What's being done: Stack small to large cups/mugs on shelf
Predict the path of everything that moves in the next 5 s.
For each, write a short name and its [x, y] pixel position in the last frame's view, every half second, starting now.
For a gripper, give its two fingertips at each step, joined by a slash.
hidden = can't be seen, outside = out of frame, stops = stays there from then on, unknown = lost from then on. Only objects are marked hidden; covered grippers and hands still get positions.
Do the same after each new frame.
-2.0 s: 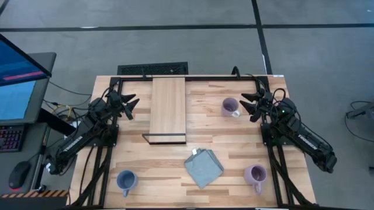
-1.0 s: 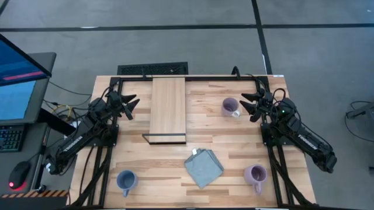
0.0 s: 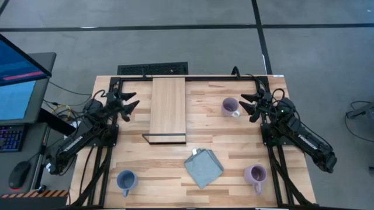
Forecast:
robot's left gripper: [137, 93]/[139, 101] [132, 97]/[133, 106] [118, 97]/[119, 107] [116, 93]/[120, 101] [132, 97]/[132, 107] [141, 120]/[136, 130] [138, 147]/[130, 156] [139, 152]/[130, 160] [137, 152]/[131, 161] [139, 150]/[133, 159] [141, 148]/[136, 157]

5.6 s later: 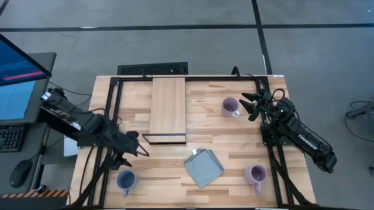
robot's left gripper: [137, 156]/[132, 166] [134, 163]/[129, 172] [132, 164]/[128, 173] [132, 163]/[129, 173] [133, 164]/[130, 173] [132, 166]/[129, 176] [134, 167]/[130, 177] [133, 167]/[130, 177] [133, 168]/[130, 175] [132, 169]/[131, 173] [132, 171]/[132, 171]

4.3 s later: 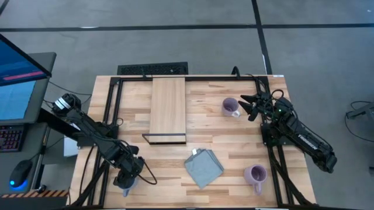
blue mug: [127, 181] [127, 181] [128, 181] [128, 180] [128, 175] [129, 167] [129, 152] [127, 146] [126, 136] [127, 123] [129, 111]
robot's left gripper: [132, 169]/[130, 174] [132, 171]/[131, 172] [132, 171]/[132, 171] [133, 171]/[133, 172] [131, 165]/[131, 165] [129, 157]/[129, 157] [126, 143]/[126, 143] [123, 138]/[123, 138] [122, 126]/[122, 126] [121, 115]/[121, 115] [121, 103]/[121, 103]

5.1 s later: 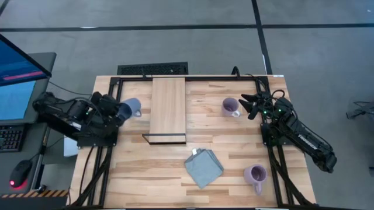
blue mug: [130, 109] [143, 104] [154, 99] [163, 93] [169, 93] [169, 100] [168, 112] [168, 123] stops
robot's left gripper: [122, 103]/[122, 103] [134, 99]/[134, 99] [146, 94]/[146, 94] [156, 85]/[156, 85] [161, 84]/[161, 84] [158, 96]/[158, 96] [160, 108]/[160, 108] [159, 118]/[159, 118] stops

